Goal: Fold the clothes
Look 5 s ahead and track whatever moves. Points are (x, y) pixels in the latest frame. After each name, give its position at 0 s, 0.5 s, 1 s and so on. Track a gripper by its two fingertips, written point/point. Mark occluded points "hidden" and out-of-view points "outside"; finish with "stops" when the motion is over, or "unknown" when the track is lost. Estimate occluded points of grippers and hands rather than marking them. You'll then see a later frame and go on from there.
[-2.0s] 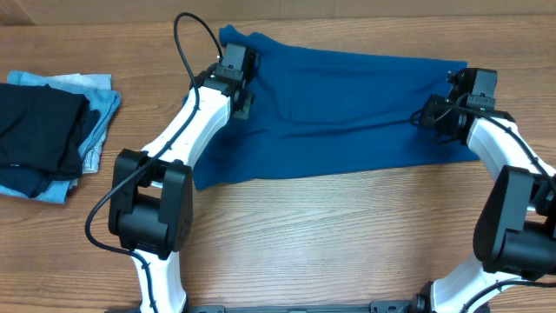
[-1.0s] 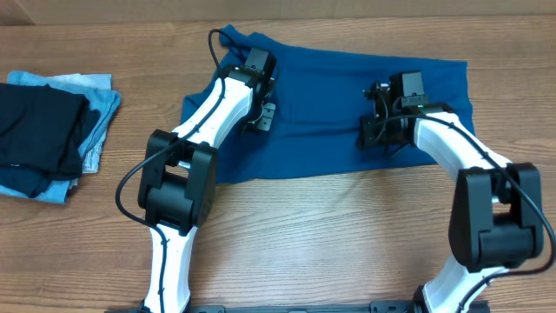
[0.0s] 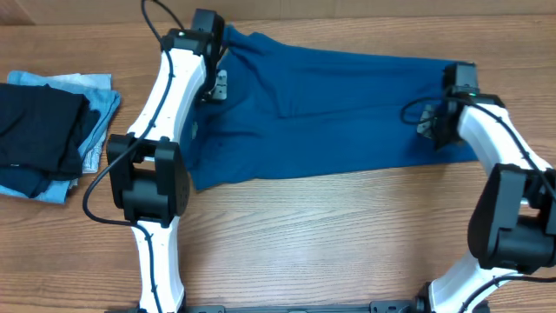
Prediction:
blue t-shirt: (321, 114) (321, 114) (323, 123) stops
robot's left gripper: (197, 99)/(212, 100) (227, 142)/(227, 142) (216, 150)/(216, 150) (209, 152)/(209, 152) (203, 14)/(244, 9) (216, 28)/(253, 27) (216, 39)/(253, 38) (215, 45)/(252, 44) (215, 46)/(252, 45) (215, 46)/(252, 45) (219, 30)/(253, 28)
robot's right gripper: (439, 138)/(441, 138) (453, 142)/(453, 142) (445, 179)/(445, 179) (446, 181)/(449, 183) (461, 64)/(493, 78) (475, 96)/(502, 112) (464, 89)/(483, 109) (464, 89)/(486, 105) (467, 89)/(487, 101) (480, 101)/(481, 101) (484, 94)/(484, 94)

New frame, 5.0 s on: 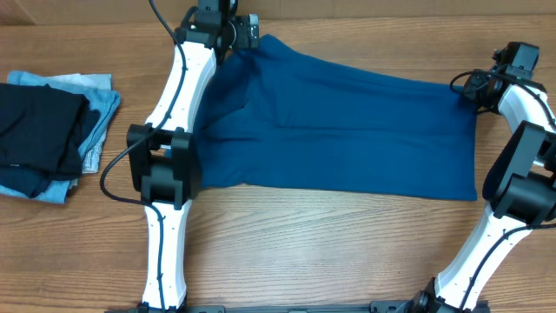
blue t-shirt: (323, 127) (323, 127) (323, 127) (323, 122) (323, 122) (320, 131) (317, 140) (316, 144) (315, 148) stops
robot's left gripper: (219, 31)/(254, 29) (230, 41)/(250, 35) (241, 38)/(243, 37) (231, 12)/(231, 12) (225, 23)/(225, 23) (220, 65)/(220, 65) (236, 65)/(236, 65) (196, 121)/(196, 121) (181, 146)/(198, 145) (190, 102)/(212, 98) (199, 110)/(220, 107)
robot's right gripper: (484, 94)/(484, 94) (482, 96)/(483, 96) (483, 94)/(483, 94) (479, 86)/(479, 86) (486, 86)/(486, 86) (474, 119)/(474, 120) (466, 146)/(467, 146) (476, 168)/(476, 168) (474, 167)/(483, 172) (462, 140)/(488, 157) (460, 143)/(475, 149)

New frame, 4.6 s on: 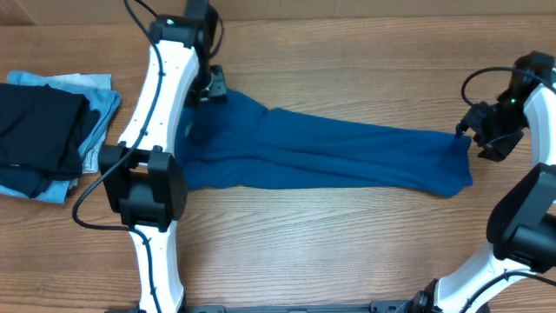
robot's left gripper: (195, 107)/(216, 103) (198, 110)/(220, 107) (197, 111)/(219, 108) (195, 110)/(218, 107) (201, 123)/(217, 122) (209, 132)/(211, 132) (196, 171)/(200, 171) (185, 117)/(198, 113) (208, 135)/(219, 133) (192, 94)/(212, 91) (210, 108)/(231, 106)
robot's right gripper: (459, 141)/(483, 157) (460, 143)/(472, 147) (461, 145)/(475, 149) (467, 144)/(467, 144) (470, 106)/(490, 112) (441, 131)/(445, 132) (439, 146)/(443, 148) (440, 145)/(445, 146) (438, 143)/(445, 146) (455, 107)/(487, 119) (445, 140)/(478, 150)

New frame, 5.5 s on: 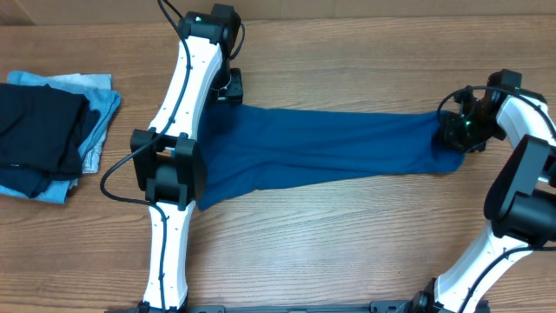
blue t-shirt: (318, 147) (321, 145) (343, 138) (356, 137) (339, 140) (333, 141) stops
robot's left gripper: (210, 107)/(231, 105) (209, 108)/(229, 106) (212, 104)/(230, 101) (205, 90)/(225, 87) (203, 88)/(228, 84) (196, 88)/(223, 84) (195, 89)/(224, 84) (196, 89)/(223, 84) (196, 88)/(224, 84) (219, 88)/(246, 83) (239, 88)/(267, 85)
robot's right gripper: (439, 145)/(450, 148) (450, 135)/(451, 135) (487, 110)/(488, 111) (514, 103)/(515, 104) (403, 112)/(404, 112) (373, 136)/(374, 136) (356, 124)/(383, 121) (396, 138)/(396, 138) (359, 139)/(362, 140) (414, 117)/(440, 118) (414, 135)/(440, 137)

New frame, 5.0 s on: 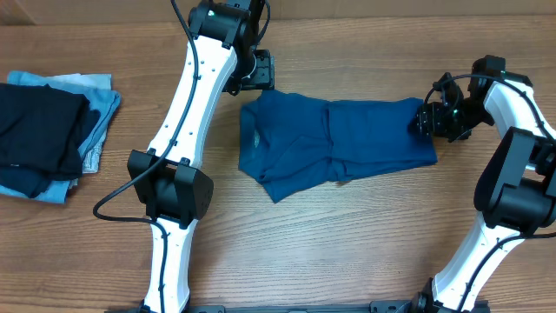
blue t-shirt: (333, 141) (333, 141) (380, 128) (374, 123) (351, 130) stops
robot's left gripper: (239, 88)/(267, 85) (239, 88)/(267, 85) (237, 89)/(266, 86) (233, 87)/(263, 85) (228, 86)/(259, 84) (224, 85)/(255, 83) (224, 85)/(255, 83) (249, 78)/(259, 77) (311, 99)/(314, 99) (305, 84)/(307, 84) (308, 132)/(313, 133)
robot's right gripper: (414, 135)/(440, 137) (418, 136)/(419, 136) (471, 110)/(472, 110) (418, 87)/(419, 87) (346, 105)/(347, 105) (338, 115)/(339, 115) (329, 118)/(330, 118) (329, 117)/(340, 115) (367, 127)/(367, 127) (366, 140)/(366, 140) (376, 106)/(384, 106)

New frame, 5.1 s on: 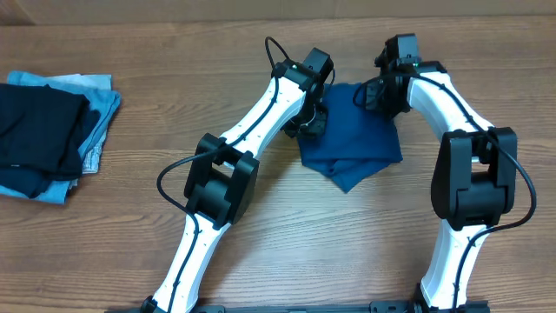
blue t-shirt: (347, 132) (347, 132) (347, 132) (350, 132) (354, 132) (356, 132) (329, 85) (111, 54) hidden hidden hidden
robot's left gripper: (307, 135)/(312, 135) (289, 105)/(322, 107) (279, 131)/(317, 129) (304, 133)/(337, 125) (324, 132)/(354, 126) (342, 127)/(347, 127) (318, 76)/(323, 78) (118, 16)/(125, 18) outside outside outside
robot's right gripper: (373, 111)/(382, 111) (373, 98)/(393, 99) (370, 128)/(388, 129) (369, 129)/(386, 130) (368, 129)/(386, 130) (369, 129)/(384, 130) (447, 70)/(471, 79) (465, 69)/(506, 87) stops

